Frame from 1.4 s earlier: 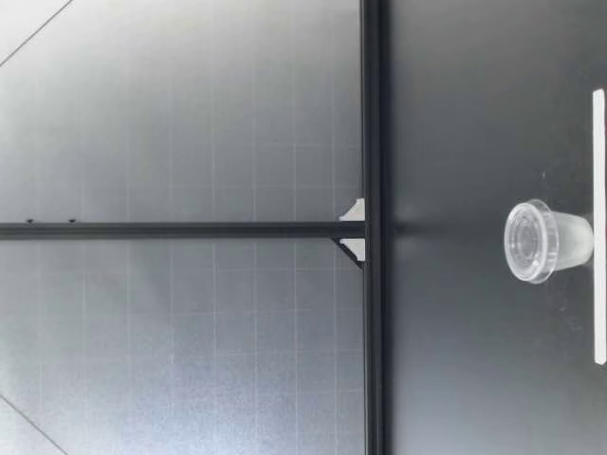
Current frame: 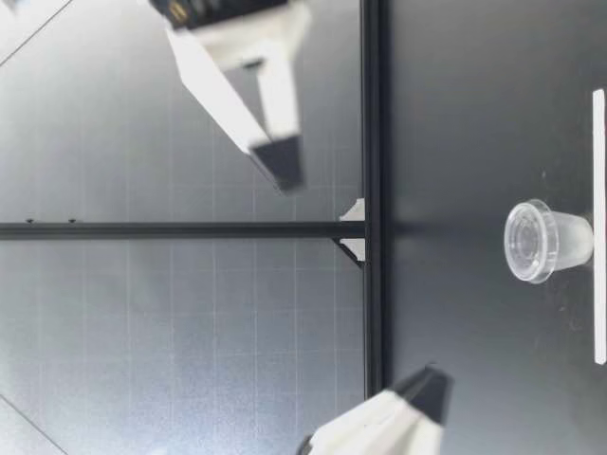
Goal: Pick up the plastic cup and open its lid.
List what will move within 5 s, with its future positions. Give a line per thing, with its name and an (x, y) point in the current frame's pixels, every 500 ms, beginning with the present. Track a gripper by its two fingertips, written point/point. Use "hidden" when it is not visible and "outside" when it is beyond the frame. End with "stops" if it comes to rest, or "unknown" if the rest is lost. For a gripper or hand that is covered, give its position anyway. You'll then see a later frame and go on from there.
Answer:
clear plastic cup with lid: (547, 241) (547, 241) (547, 241) (547, 241) (550, 232) (549, 237) (548, 240) (459, 244) (304, 249) (238, 250) (233, 249)
robot's left gripper: (409, 392)/(423, 400) (467, 334)/(523, 353) (513, 287)/(576, 297) (523, 270)/(587, 278) (527, 267)/(589, 274) (525, 255)/(584, 259) (540, 250)/(579, 252) (506, 260)/(534, 263) (292, 254)/(290, 255) (241, 253)/(227, 257) (239, 253)/(224, 257)
robot's right gripper: (264, 172)/(264, 172) (392, 226)/(392, 226) (450, 225)/(450, 225) (482, 217)/(482, 217) (508, 201)/(508, 201) (515, 211)/(515, 211) (518, 214)/(518, 214) (289, 184)/(289, 184) (83, 111)/(82, 112) (198, 124)/(120, 141) (242, 181)/(151, 189)

